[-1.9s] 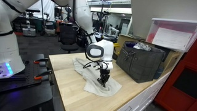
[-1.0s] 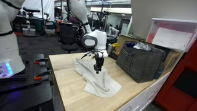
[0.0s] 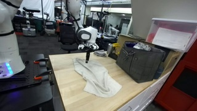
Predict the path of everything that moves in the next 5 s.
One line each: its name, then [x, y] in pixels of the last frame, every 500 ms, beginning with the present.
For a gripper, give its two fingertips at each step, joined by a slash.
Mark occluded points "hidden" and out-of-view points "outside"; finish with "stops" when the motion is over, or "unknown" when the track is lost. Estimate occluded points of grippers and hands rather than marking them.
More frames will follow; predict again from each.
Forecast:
white towel: [96, 78] [96, 78] [96, 78] [96, 78] [97, 77] [95, 75] [95, 73] stops
gripper: [87, 63]/[87, 59] [89, 59]/[88, 56] [92, 61]/[91, 58] [92, 62]/[92, 61] [91, 61]/[91, 61] [91, 56]/[91, 56] [92, 51]/[92, 51] [92, 50]/[93, 47] [90, 56]/[90, 54] [84, 60]/[84, 60] [81, 61]/[81, 61]

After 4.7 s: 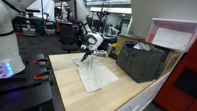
gripper: [82, 61]/[82, 61] [80, 61]/[80, 61] [75, 59]/[75, 59] [74, 59]/[74, 59] [85, 61]/[85, 61] [93, 64]/[93, 64] [98, 68]/[98, 68] [102, 71]/[102, 71] [105, 74]/[105, 74] [110, 74]/[110, 74] [111, 75]/[111, 75]

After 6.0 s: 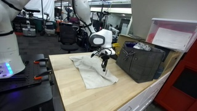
white towel: [94, 72] [94, 72] [94, 72] [94, 72] [93, 73] [92, 75] stops
gripper: [104, 71]/[104, 71] [100, 73]/[100, 73] [92, 80]/[92, 80] [90, 83]/[90, 83] [87, 90]/[87, 90] [82, 91]/[84, 89] [83, 76]/[87, 71] [85, 59]/[86, 54] [89, 54]/[86, 49] [90, 54]/[86, 49] [89, 46]/[85, 42]

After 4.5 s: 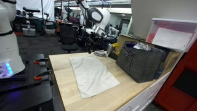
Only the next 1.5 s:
gripper: [90, 54]/[86, 49] [89, 45]/[85, 42] [87, 34]/[82, 31] [85, 32]/[80, 29]

